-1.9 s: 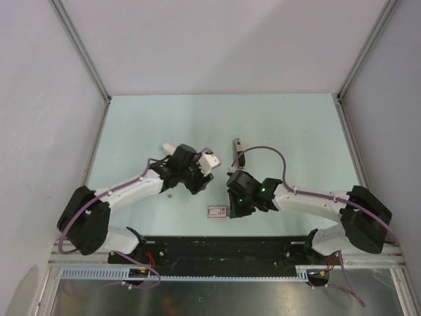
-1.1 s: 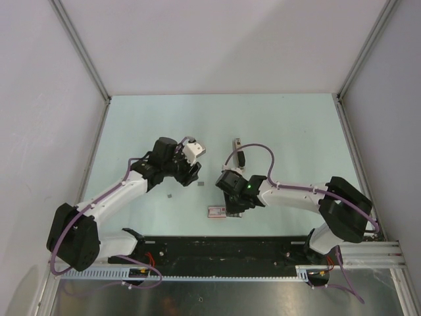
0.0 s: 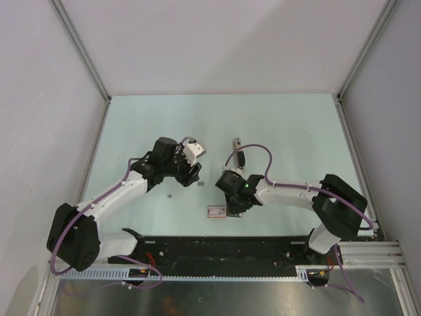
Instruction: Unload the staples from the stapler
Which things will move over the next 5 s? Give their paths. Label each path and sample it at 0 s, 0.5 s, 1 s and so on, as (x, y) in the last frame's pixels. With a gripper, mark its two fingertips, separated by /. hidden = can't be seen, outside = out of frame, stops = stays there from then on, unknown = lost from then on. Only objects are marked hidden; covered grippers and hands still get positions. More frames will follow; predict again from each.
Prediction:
robot's left gripper: (191, 168)/(199, 178) (191, 169)/(199, 179) (191, 169)/(199, 179) (192, 169)/(199, 180) (192, 170)/(199, 180) (191, 170)/(199, 180) (191, 171)/(199, 181) (192, 173)/(199, 184) (202, 174)/(205, 187) (201, 177)/(203, 187) (203, 181)/(203, 183)
robot's right gripper: (230, 213)/(232, 213) (229, 213)/(231, 213) (228, 213)/(230, 212) (226, 213)/(228, 213) (226, 213)/(228, 212) (226, 214)/(229, 213) (219, 212)/(231, 210) (225, 190)/(234, 190) (238, 173)/(247, 173) (241, 173)/(250, 173) (241, 176)/(248, 176)

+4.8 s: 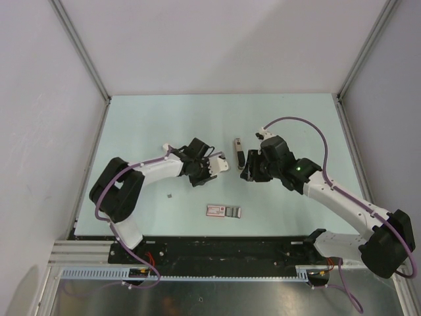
small silver staple strip: hidden hidden (216, 157) (227, 146) (234, 136) (235, 145) (233, 147) (231, 148) (230, 152) (228, 170) hidden
robot's left gripper: (203, 180)/(203, 184) (203, 182)/(203, 182) (218, 154)/(218, 154) (232, 138)/(232, 138) (237, 129)/(237, 129) (237, 143)/(237, 143) (235, 143)/(235, 143) (235, 143)/(235, 143) (234, 145)/(233, 143) (219, 140)/(225, 140) (198, 156)/(207, 162)
robot's right gripper: (241, 176)/(249, 175) (235, 176)/(253, 175) (241, 167)/(257, 168) (238, 165)/(243, 163) (239, 159)/(247, 157) (233, 155)/(239, 151) (229, 152)/(234, 150) (228, 148)/(230, 147) (229, 150)/(231, 150) (227, 180)/(229, 180) (230, 212)/(233, 212)

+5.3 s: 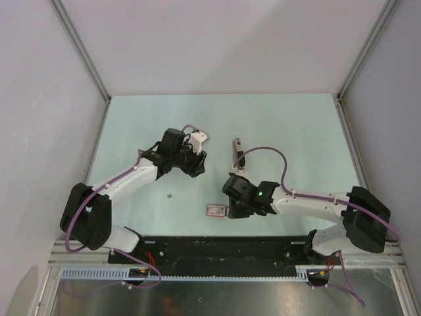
robot's left gripper: (197, 163)/(204, 170) (195, 164)/(203, 171) (196, 164)/(204, 171) (196, 165)/(204, 172) (196, 165)/(204, 172) (196, 165)/(204, 173) (197, 165)/(205, 173) (198, 168)/(206, 177) (198, 180)/(204, 190) (201, 195)/(203, 206) (204, 194)/(206, 205)
robot's right gripper: (231, 216)/(233, 216) (232, 215)/(235, 215) (232, 216)/(234, 216) (230, 216)/(233, 216) (230, 216)/(233, 216) (227, 217)/(235, 216) (230, 211)/(234, 211) (231, 213)/(232, 213) (231, 207)/(234, 207) (244, 216)/(246, 217) (238, 214)/(239, 214)

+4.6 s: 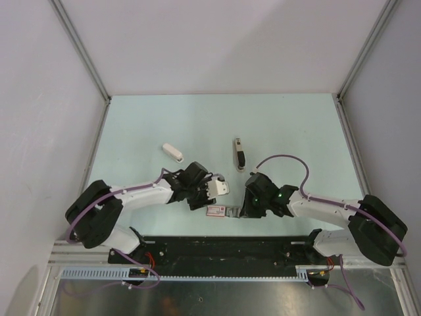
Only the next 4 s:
red and white staple box with sliding tray: (224, 211) (223, 211) (223, 211) (222, 211) (220, 212) (218, 212) stops
robot's right gripper: (240, 215)/(243, 215) (238, 214)/(239, 214) (241, 211)/(242, 212) (238, 213)/(239, 213) (233, 213)/(234, 213) (229, 214)/(230, 214) (225, 213)/(225, 213) (223, 212)/(227, 212) (221, 211)/(231, 211)

